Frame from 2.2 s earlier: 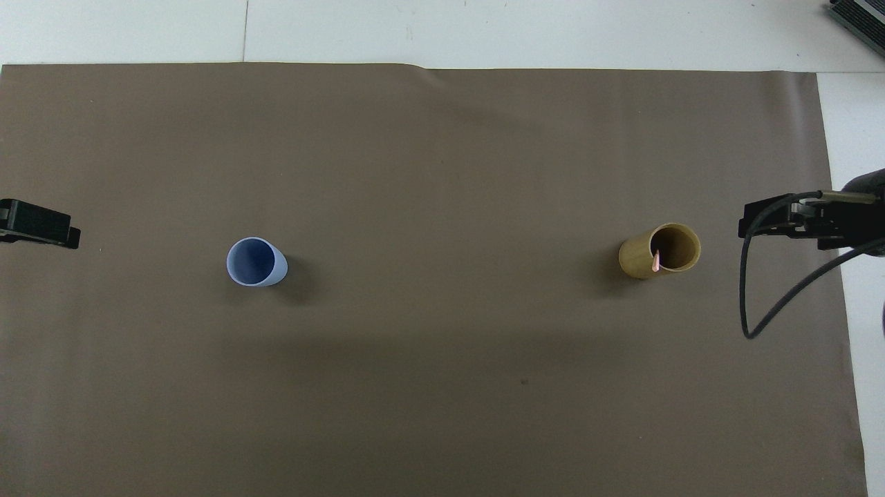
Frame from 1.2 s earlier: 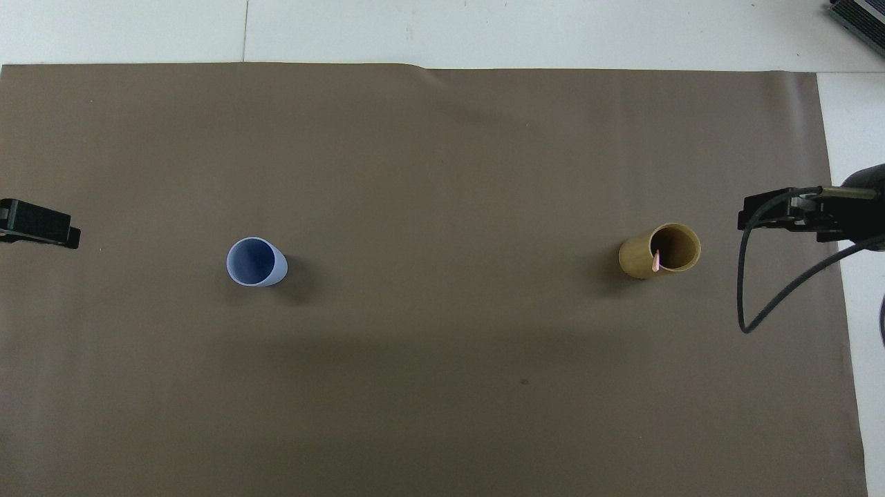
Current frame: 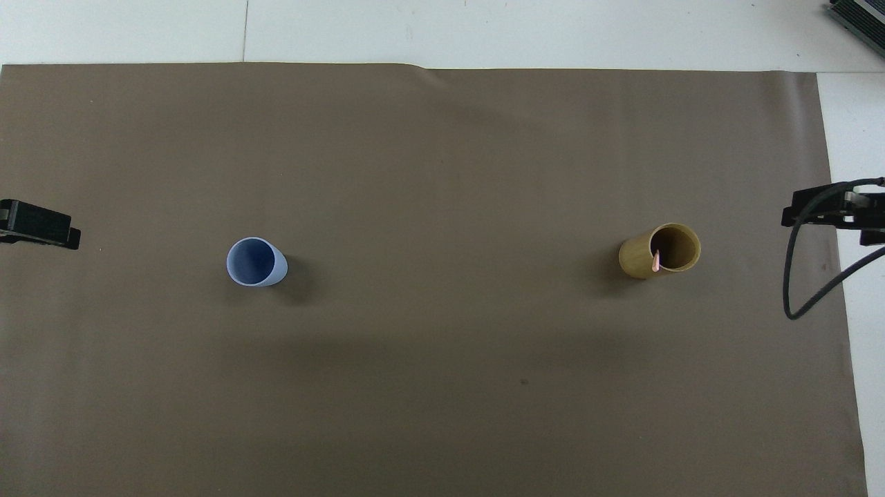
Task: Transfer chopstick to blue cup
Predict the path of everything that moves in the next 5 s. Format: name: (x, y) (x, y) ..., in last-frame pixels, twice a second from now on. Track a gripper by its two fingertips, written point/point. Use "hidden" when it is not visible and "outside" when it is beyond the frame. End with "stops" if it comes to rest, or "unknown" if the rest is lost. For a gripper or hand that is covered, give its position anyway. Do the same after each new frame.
blue cup: (257, 262) (257, 262) (257, 262) (257, 262) (260, 269) (320, 268) (431, 287) (447, 287) (454, 282) stops
pink chopstick: (655, 260) (655, 260) (655, 260) (655, 260) (655, 260) hidden hidden hidden hidden (683, 235) (678, 249)
robot's left gripper: (69, 238)/outside (148, 245)/(80, 244) (228, 261)/(170, 263) (256, 271)/(207, 273) (237, 268)/(232, 268) (295, 264)/(292, 264) (407, 284)/(405, 284) (425, 285)/(422, 285) (436, 279)/(405, 277) (335, 230)/(275, 232) (194, 220)/(132, 214)
robot's right gripper: (863, 234)/(789, 217) (850, 234)/(776, 218) (804, 223)/(728, 220) (756, 227)/(683, 227) (698, 243)/(632, 243) (664, 269)/(648, 269) (660, 256)/(644, 257) (658, 262)/(646, 263) (672, 257)/(665, 258) (733, 245)/(726, 244) (720, 255)/(713, 253)

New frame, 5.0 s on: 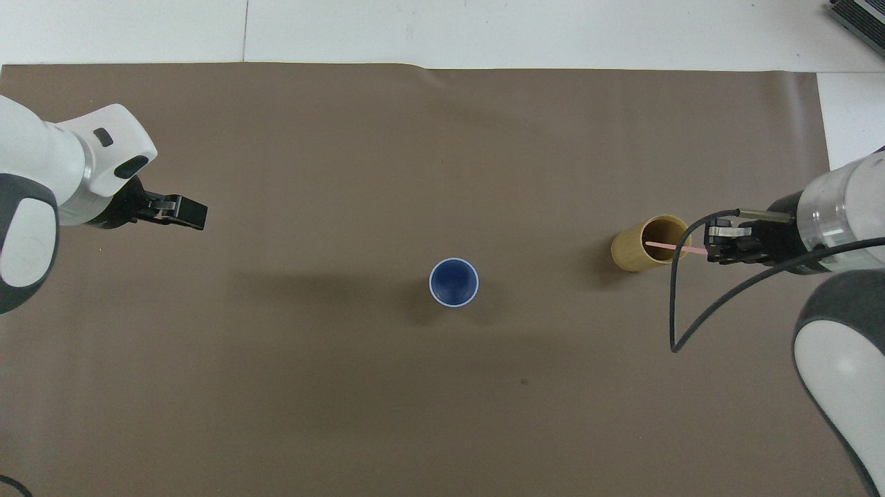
pink chopstick: (678, 248) (688, 257) (708, 267) (660, 286) (569, 278) (496, 272) (487, 285) (463, 290) (459, 287) (464, 286) (472, 283)
robot's left gripper: (195, 220)/(133, 214) (133, 225)/(60, 215) (102, 230)/(21, 218) (98, 238)/(18, 230) (97, 241)/(17, 231) (84, 239)/(1, 230) stops
robot's right gripper: (720, 254)/(713, 253) (728, 262)/(721, 260) (744, 270)/(736, 268) (690, 289)/(682, 286) (586, 280)/(581, 274) (506, 272)/(502, 267) (497, 283)/(493, 277) (470, 291)/(466, 286) (471, 291)/(467, 287) (474, 293)/(467, 287) (486, 299)/(457, 276)

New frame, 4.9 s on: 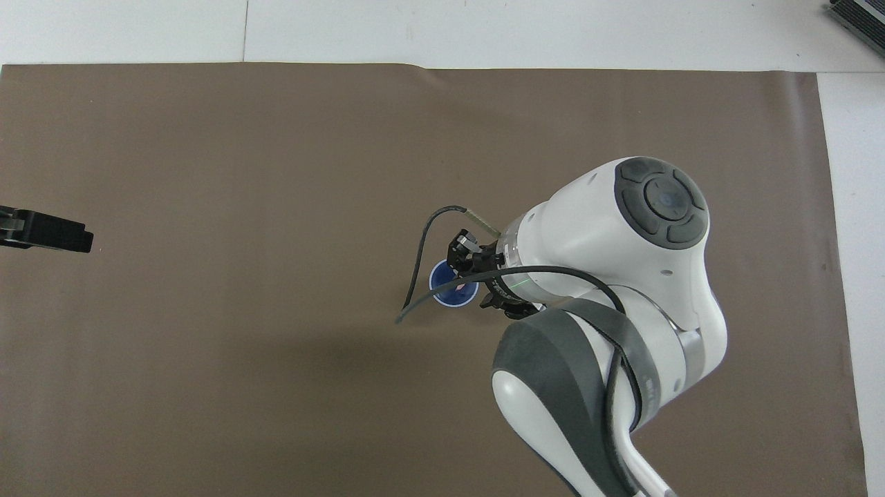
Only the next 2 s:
robot's right gripper: (484, 300)/(459, 279) (501, 296)/(456, 263) (571, 258)/(513, 233) (703, 249)/(633, 244) (806, 240)/(726, 240)

